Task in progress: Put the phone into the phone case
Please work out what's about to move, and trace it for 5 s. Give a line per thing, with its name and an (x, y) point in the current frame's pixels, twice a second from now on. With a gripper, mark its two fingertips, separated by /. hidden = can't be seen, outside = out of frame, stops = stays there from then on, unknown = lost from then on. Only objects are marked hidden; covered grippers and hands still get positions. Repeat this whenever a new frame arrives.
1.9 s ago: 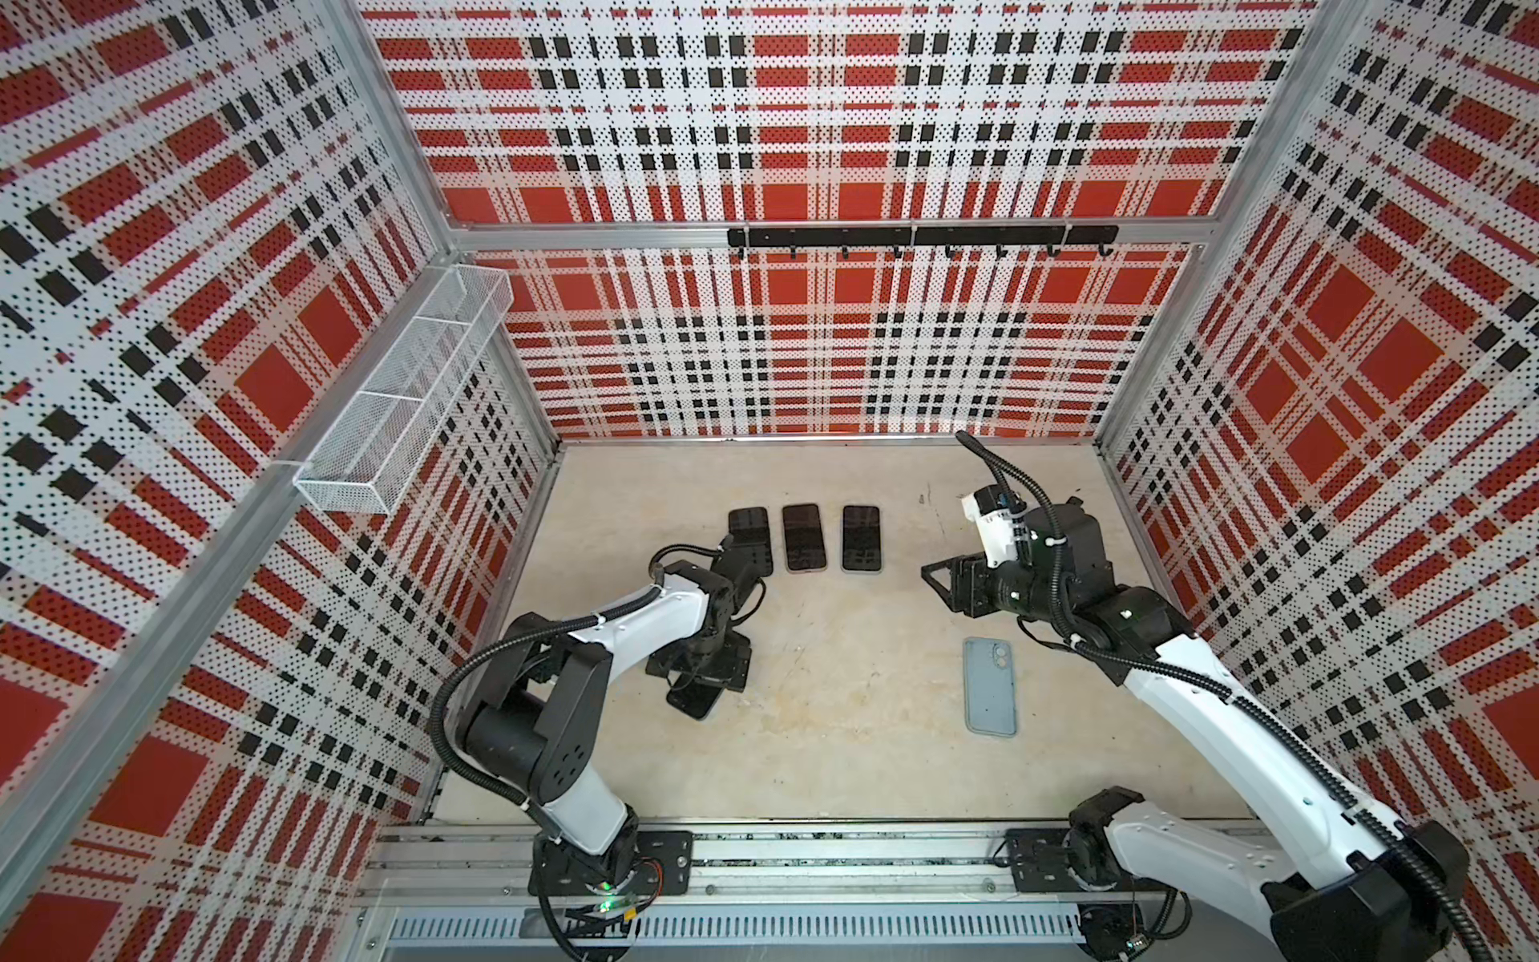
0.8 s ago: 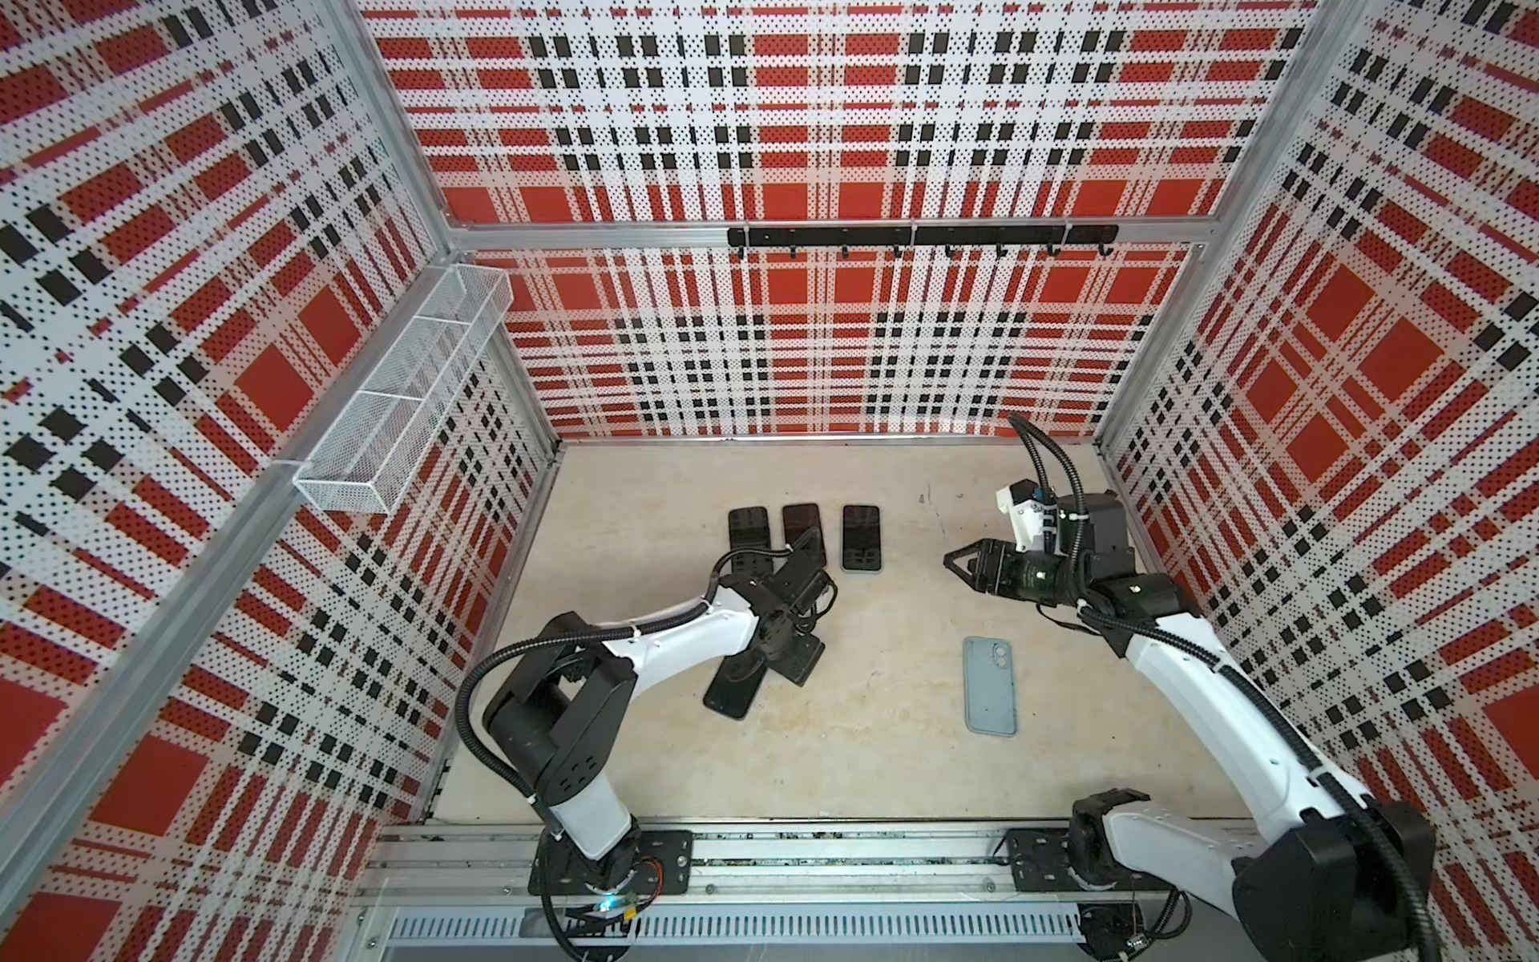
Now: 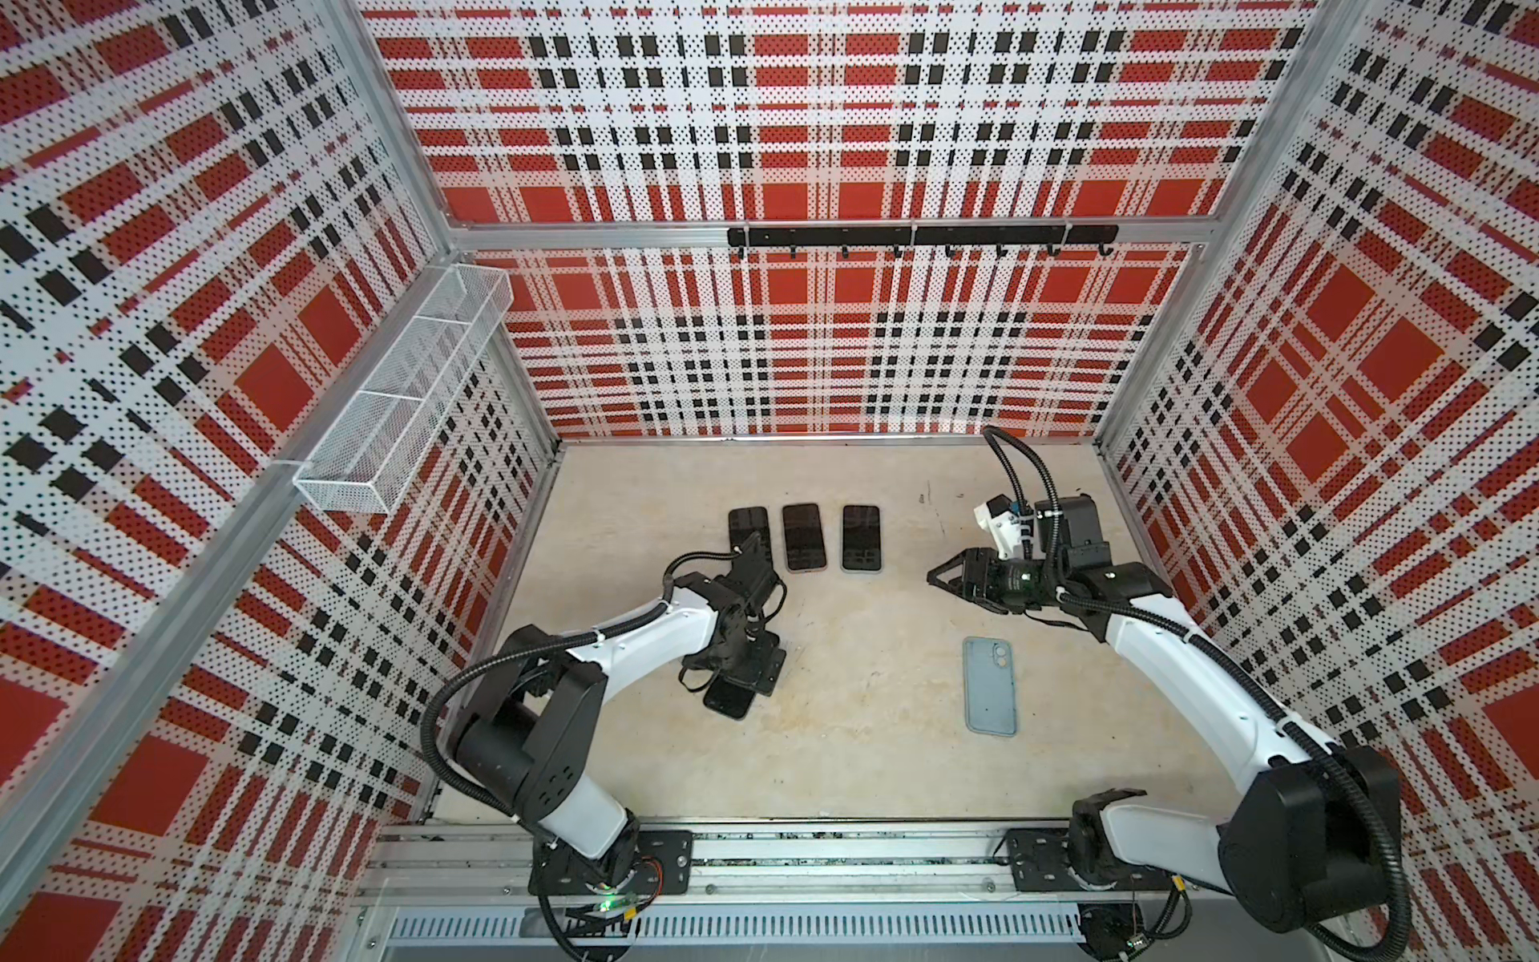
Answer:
black phone: (738, 681) (742, 679) (762, 666) (832, 617) (853, 610) (872, 592) (917, 575) (1046, 582) (1121, 614) stops
light blue phone case: (991, 685) (991, 685) (991, 685) (991, 685) (991, 685) (991, 685) (991, 685) (991, 685) (990, 687) (984, 694) (939, 663)
robot's left gripper: (714, 665)/(767, 683) (715, 671)/(759, 685) (739, 661)/(776, 681) (800, 612)/(834, 641) (819, 610)/(851, 641) (830, 604)/(861, 636) (815, 579)/(866, 619) (882, 634)/(936, 659) (943, 675)/(982, 694) (957, 683)/(966, 687) (927, 671)/(927, 671)
robot's right gripper: (930, 577)/(949, 586) (931, 577)/(949, 585) (935, 568)/(953, 577) (901, 575)/(913, 584) (866, 593)/(876, 601) (861, 590)/(863, 591) (928, 547)/(931, 548) (1064, 570)/(1070, 571) (1130, 600)/(1137, 603) stops

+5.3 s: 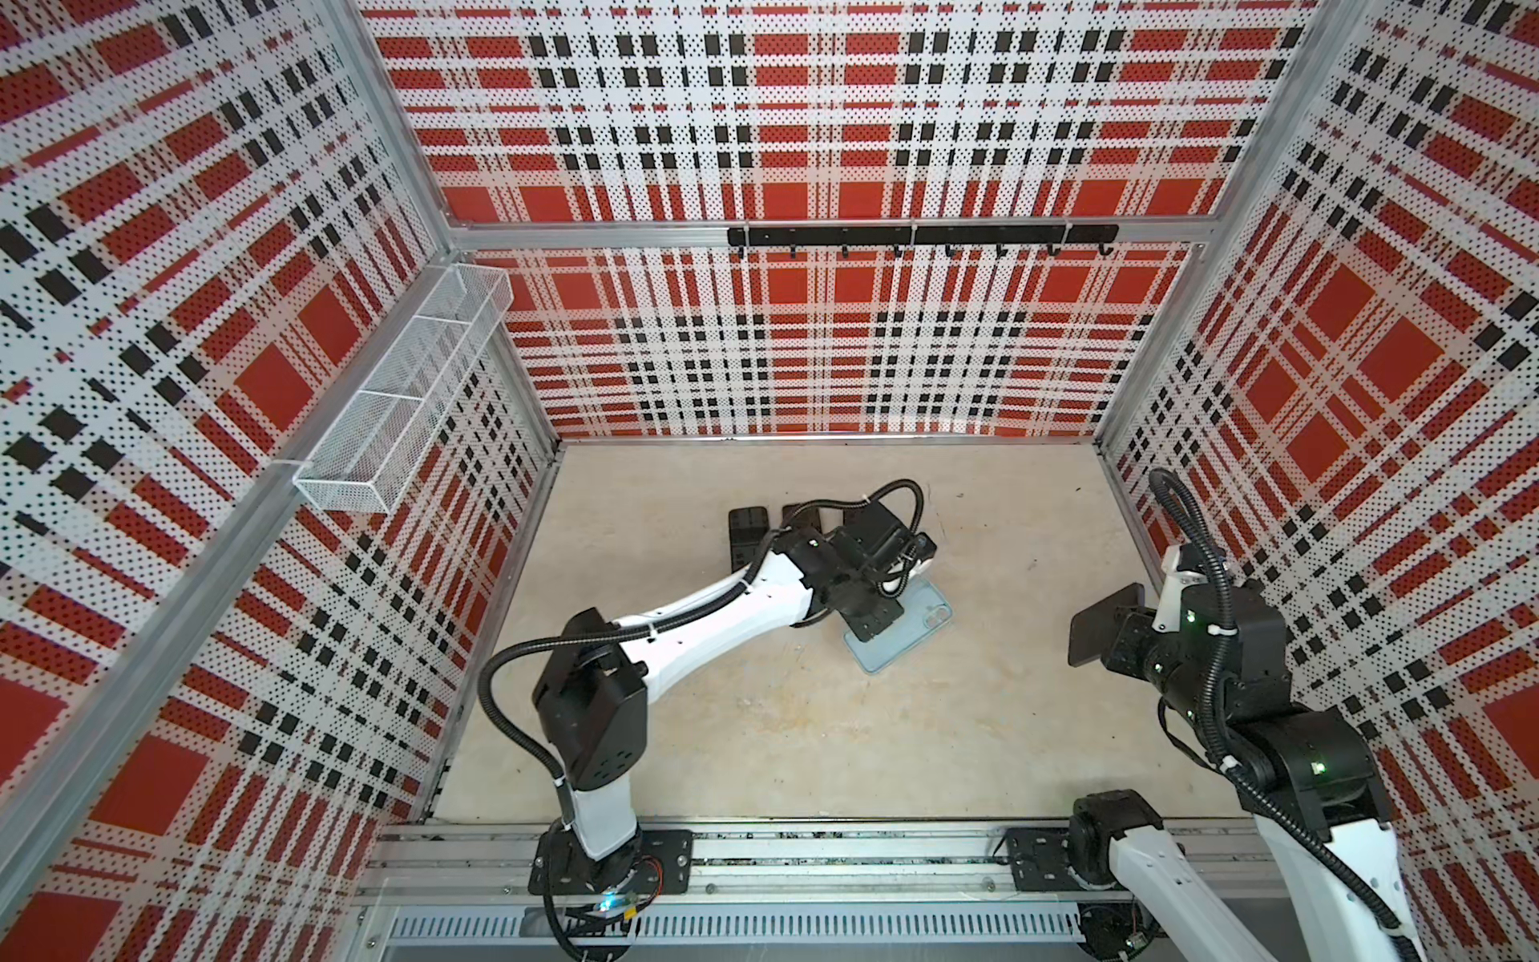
black phone: (1106, 625) (1047, 644) (1024, 651) (998, 637) (940, 625) (896, 643) (879, 673) (870, 673) (863, 679) (865, 690) (866, 695)
light blue phone case: (897, 628) (886, 687) (878, 687) (873, 688) stops
robot's left gripper: (880, 612)/(880, 612) (874, 663)/(874, 663) (865, 662)/(866, 668) (808, 537)/(847, 587) (699, 599)/(753, 591) (729, 646)/(776, 628) (778, 682)/(823, 663) (808, 684)/(849, 663) (811, 680)/(849, 659) (805, 687)/(843, 666) (806, 690)/(842, 672)
robot's right gripper: (1119, 611)/(1126, 613) (1060, 629)/(1065, 631) (1037, 635)/(1042, 637) (1022, 617)/(1027, 619) (952, 612)/(955, 614) (910, 619)/(913, 620) (893, 656)/(896, 658) (894, 661)/(897, 662) (876, 667)/(879, 668) (895, 683)/(914, 685) (909, 686)/(932, 687)

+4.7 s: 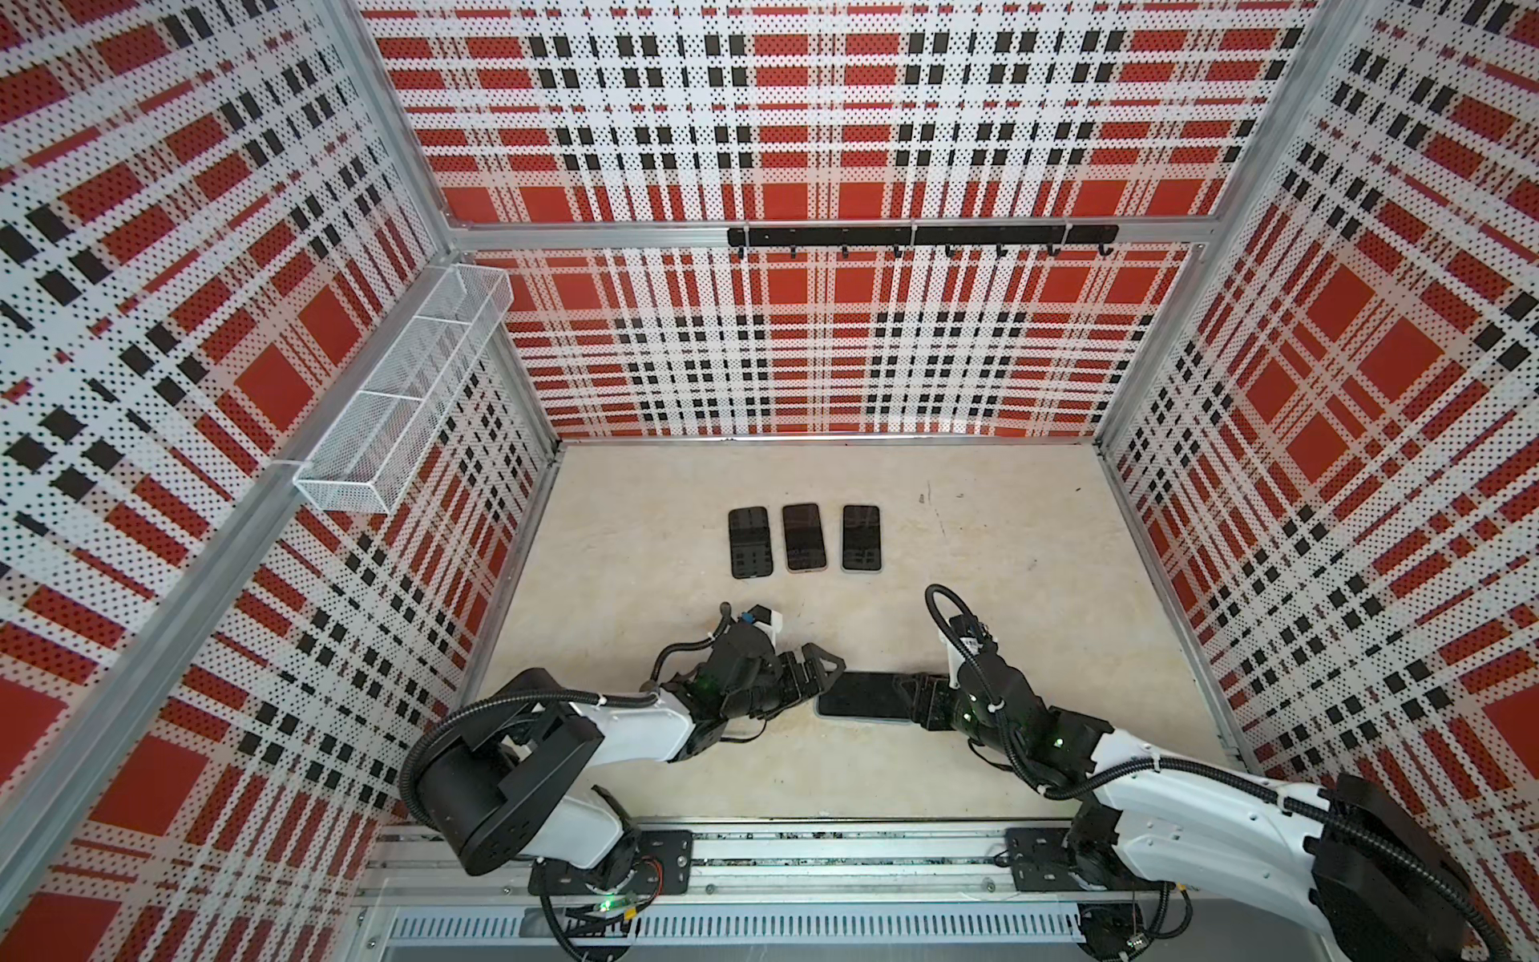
black phone: (866, 695) (866, 695) (866, 695) (866, 695) (863, 690) (860, 682) (858, 676) (864, 666) (870, 595) (869, 577) (868, 579)
light blue phone case: (866, 695) (866, 695) (866, 695) (866, 695) (863, 691) (860, 684) (858, 678) (864, 668) (870, 595) (869, 577) (868, 579)
robot's left gripper: (805, 687)/(843, 666) (809, 697)/(840, 682) (815, 697)/(843, 684) (806, 695)/(835, 681) (810, 697)/(841, 689) (815, 699)/(834, 694) (816, 700)/(833, 696) (804, 695)/(828, 688) (779, 589)/(808, 578) (837, 584)/(845, 581) (847, 581)/(848, 581)
robot's right gripper: (897, 680)/(921, 680) (915, 691)/(933, 692) (909, 688)/(911, 688) (900, 672)/(921, 675) (894, 702)/(916, 708) (878, 702)/(893, 708) (885, 678)/(892, 680) (890, 676)/(894, 677) (915, 588)/(917, 589) (908, 580)/(908, 581) (907, 574)/(906, 576)

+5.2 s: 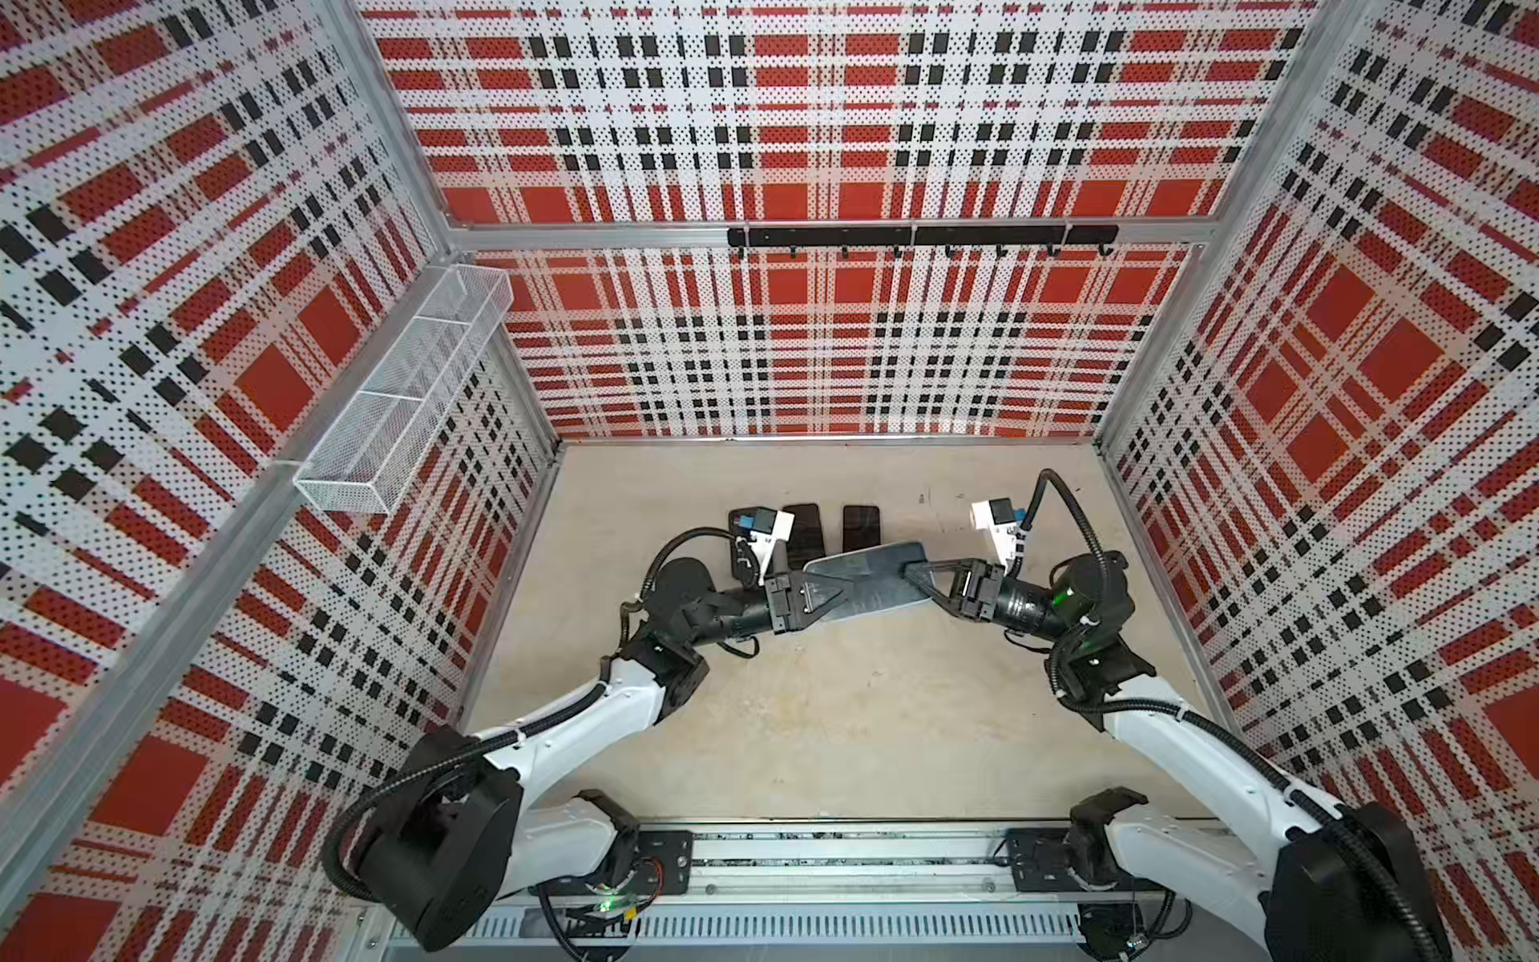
black phone: (868, 580) (870, 582) (870, 577) (863, 529) (874, 532) (882, 528) (905, 534) (928, 540) (925, 528) (918, 530) (912, 537)
light blue phone case: (868, 580) (870, 582) (870, 577) (863, 529) (874, 532) (882, 528) (905, 534) (928, 540) (925, 528) (918, 530) (912, 537)
robot's left gripper: (851, 587)/(852, 586) (855, 590)/(856, 590) (855, 583)/(856, 583) (851, 540)/(853, 539) (862, 546)/(864, 545) (864, 539)/(865, 538) (784, 533)/(811, 525) (743, 561)/(787, 554) (758, 578)/(802, 571) stops
robot's right gripper: (908, 568)/(907, 571) (904, 550)/(904, 551) (911, 545)/(915, 548) (891, 560)/(895, 562) (875, 543)/(874, 543) (883, 531)/(882, 531) (947, 477)/(948, 478) (942, 536)/(945, 537) (926, 525)/(929, 526) (921, 530)/(924, 532) (910, 537)/(915, 539)

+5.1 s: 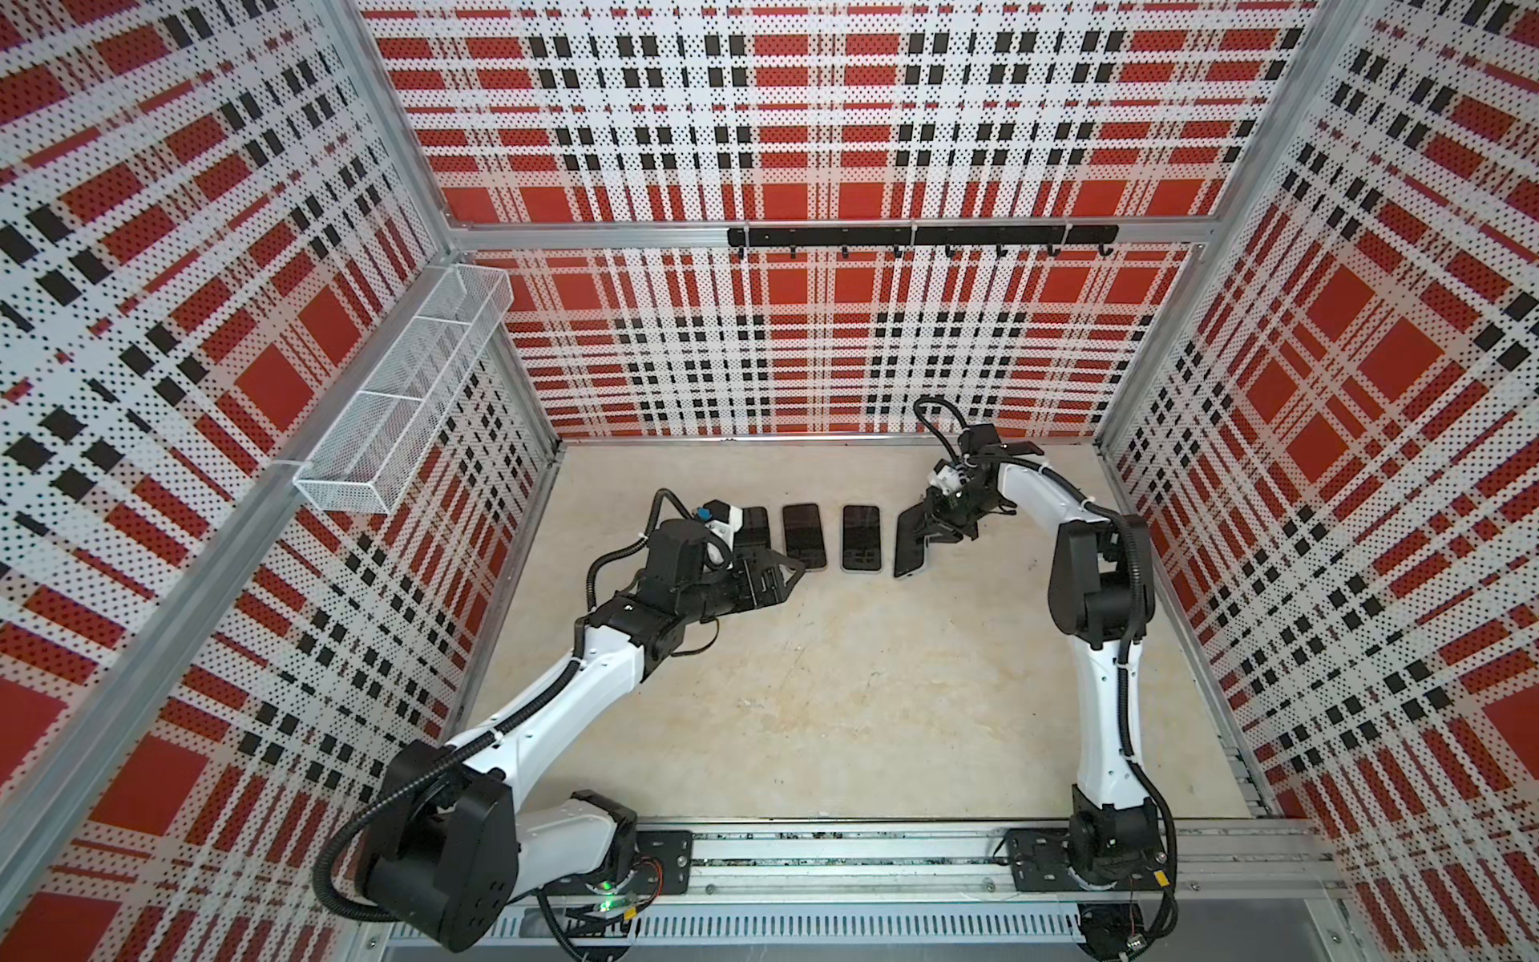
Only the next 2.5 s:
robot's left gripper: (757, 578)/(800, 569) (718, 562)/(765, 548) (571, 554)/(634, 526) (582, 608)/(641, 588) (619, 574)/(675, 571) (630, 557)/(688, 559)
robot's right gripper: (909, 535)/(919, 539) (920, 536)/(942, 544) (1016, 505)/(1051, 505) (1048, 592)/(1089, 595) (1015, 585)/(1058, 586) (997, 557)/(1053, 554)

